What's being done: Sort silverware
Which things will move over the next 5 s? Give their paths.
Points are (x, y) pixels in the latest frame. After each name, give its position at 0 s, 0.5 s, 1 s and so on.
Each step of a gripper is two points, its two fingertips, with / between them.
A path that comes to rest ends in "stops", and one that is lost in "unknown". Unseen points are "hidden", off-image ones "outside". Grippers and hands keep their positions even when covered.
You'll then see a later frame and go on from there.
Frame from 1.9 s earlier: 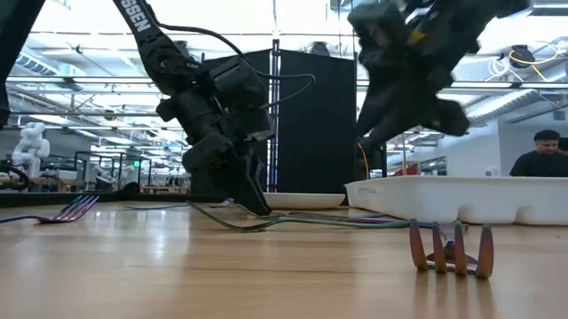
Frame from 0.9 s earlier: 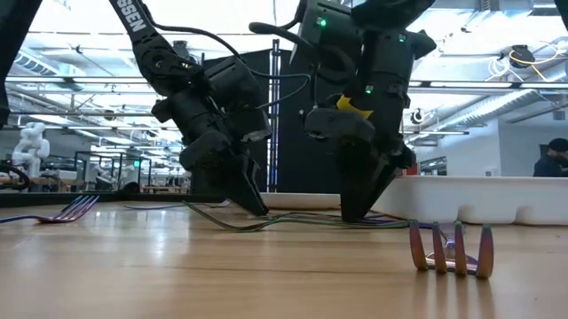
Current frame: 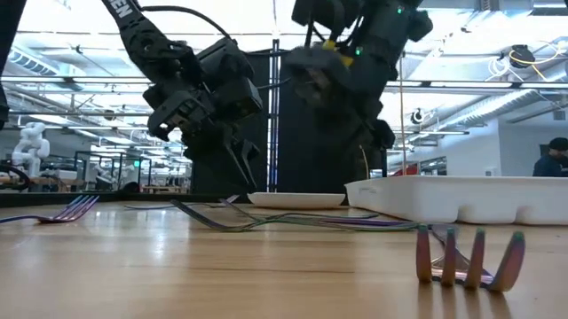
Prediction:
iridescent table knife: (357, 222) (358, 222) (359, 222) (367, 222) stops
robot's left gripper: (252, 174)/(245, 170) (260, 193)/(253, 192) (266, 200)/(259, 199) (265, 191)/(259, 189) (301, 141)/(296, 138) (365, 149)/(362, 145) (376, 184)/(370, 187) (367, 202)/(361, 207) (352, 216)/(347, 218) (353, 216)/(348, 218) (356, 211)/(352, 213)
robot's right gripper: (316, 173)/(316, 173) (328, 183)/(334, 186) (349, 230)/(357, 229) (363, 221)/(364, 222) (335, 152)/(335, 152) (437, 117)/(437, 117) (486, 104)/(486, 104) (485, 105)/(485, 105) (469, 108)/(469, 108) stops

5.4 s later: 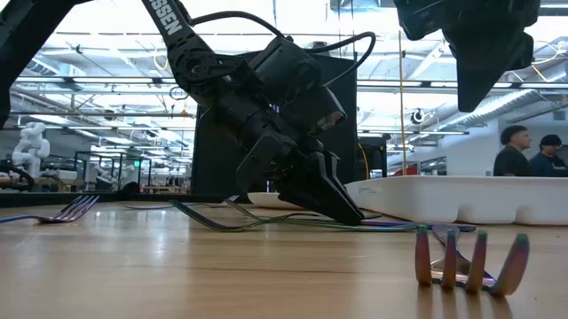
iridescent table knife: (371, 222) (366, 221) (352, 220) (330, 216) (318, 217) (312, 219) (311, 219) (311, 219) (309, 220) (305, 221) (302, 221)
iridescent fork with golden tines: (303, 214) (302, 214) (297, 213) (287, 211) (282, 212) (280, 214) (280, 214) (280, 214) (278, 216) (273, 216) (270, 215)
robot's left gripper: (355, 212)/(352, 213) (354, 206)/(352, 206) (346, 199)/(344, 197) (331, 200)/(329, 196) (326, 199)/(324, 195) (332, 176)/(330, 172) (331, 187)/(326, 184) (325, 217)/(316, 216) (314, 222)/(314, 222) (305, 193)/(305, 193) (265, 124)/(265, 124)
robot's right gripper: (468, 110)/(468, 110) (468, 110)/(468, 110) (430, 90)/(430, 90) (411, 152)/(412, 154) (373, 195)/(374, 196) (360, 219)/(362, 216) (363, 208)/(367, 206) (366, 207)/(368, 205) (363, 207)/(365, 204) (366, 209)/(363, 208) (367, 214)/(367, 213)

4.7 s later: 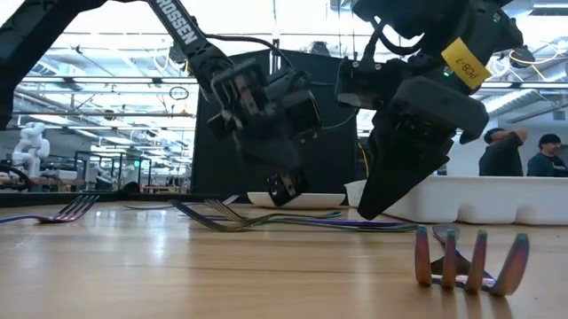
iridescent table knife: (304, 221) (301, 221) (301, 221) (300, 221) (297, 220) (293, 219) stops
iridescent fork with golden tines: (270, 215) (270, 215) (270, 215) (270, 215) (269, 215) (263, 214) (260, 214) stops
robot's left gripper: (298, 149)/(298, 149) (240, 143)/(240, 143) (245, 159)/(245, 158) (249, 172)/(245, 169) (251, 172)/(247, 169) (257, 181)/(251, 179) (250, 192)/(232, 192) (213, 197)/(192, 195) (192, 191)/(168, 188) (201, 193)/(176, 190) (197, 208)/(179, 206)
robot's right gripper: (366, 214)/(364, 212) (366, 209)/(369, 208) (397, 196)/(398, 196) (409, 209)/(409, 209) (404, 222)/(404, 222) (413, 249)/(413, 249) (413, 250)/(413, 250) (410, 248)/(410, 248) stops

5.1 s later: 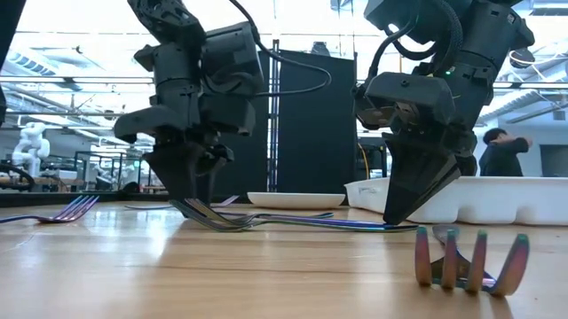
iridescent fork with golden tines: (257, 214) (257, 214) (260, 214) (271, 212) stops
robot's left gripper: (197, 208)/(183, 207) (203, 207)/(195, 209) (205, 201)/(202, 202) (217, 180)/(214, 181) (199, 178)/(196, 176) (198, 164)/(194, 160) (211, 162)/(206, 159) (215, 172)/(199, 155) (183, 190)/(192, 165) (180, 210)/(194, 189) (192, 207)/(205, 185)
robot's right gripper: (405, 247)/(405, 247) (405, 247)/(405, 247) (400, 242)/(400, 242) (342, 175)/(345, 177) (362, 189)/(364, 190) (389, 205)/(389, 205) (398, 223)/(398, 223) (401, 224)/(401, 224) (399, 223)/(399, 223) stops

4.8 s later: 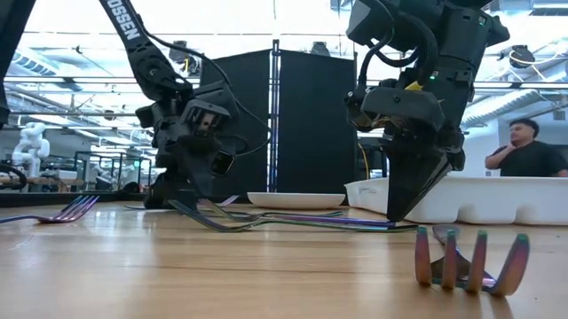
iridescent table knife: (299, 218) (298, 214) (293, 210) (288, 207) (276, 205) (235, 209) (222, 207) (212, 206) stops
iridescent fork with greenish handle: (289, 222) (289, 222) (289, 222) (289, 222) (284, 221) (256, 220) (260, 220) (263, 221) stops
iridescent fork with golden tines: (270, 213) (268, 208) (266, 204) (268, 202) (271, 201) (283, 206) (317, 213) (345, 219) stops
robot's left gripper: (177, 214)/(191, 192) (204, 195)/(215, 170) (192, 181)/(202, 150) (205, 176)/(211, 144) (201, 170)/(207, 136) (192, 166)/(198, 126) (192, 161)/(199, 119) (207, 165)/(211, 125) (250, 145)/(249, 128) (238, 137)/(238, 121) (259, 143)/(265, 127)
robot's right gripper: (396, 223)/(396, 223) (393, 222)/(393, 222) (392, 222)/(392, 222) (390, 221)/(390, 221) (377, 222)/(377, 222) (349, 227)/(349, 227) (340, 219)/(340, 219) (338, 214)/(339, 215) (351, 201)/(356, 204) (372, 115)/(375, 118) (386, 108)/(389, 111)

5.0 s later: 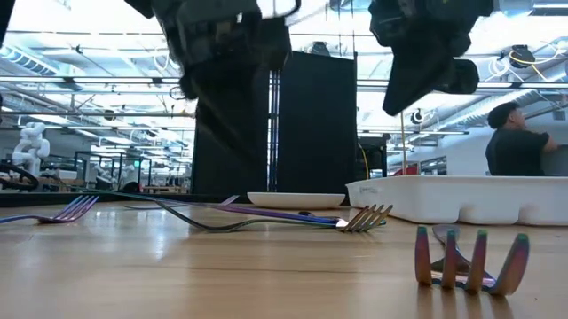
iridescent table knife: (213, 206) (213, 206) (213, 206) (213, 206) (231, 206) (233, 135) (373, 67) (434, 119) (440, 164) (436, 172) (440, 177)
iridescent fork with golden tines: (349, 220) (349, 220) (349, 220) (349, 220) (363, 222) stops
robot's left gripper: (259, 143)/(265, 127) (253, 165)/(260, 150) (249, 171)/(255, 159) (233, 204)/(234, 201) (234, 195)/(234, 194) (214, 123)/(210, 120) (364, 48)/(359, 53) (442, 112)/(437, 119) (436, 136)/(430, 143) (433, 142)/(428, 148) (443, 156)/(437, 163)
robot's right gripper: (386, 108)/(389, 111) (403, 119)/(405, 121) (404, 120)/(405, 122) (404, 120)/(406, 122) (405, 120)/(407, 122) (420, 66)/(421, 70) (453, 5)/(455, 11) (455, 5)/(456, 11) (454, 5)/(455, 11) outside/(450, 5) outside/(447, 1)

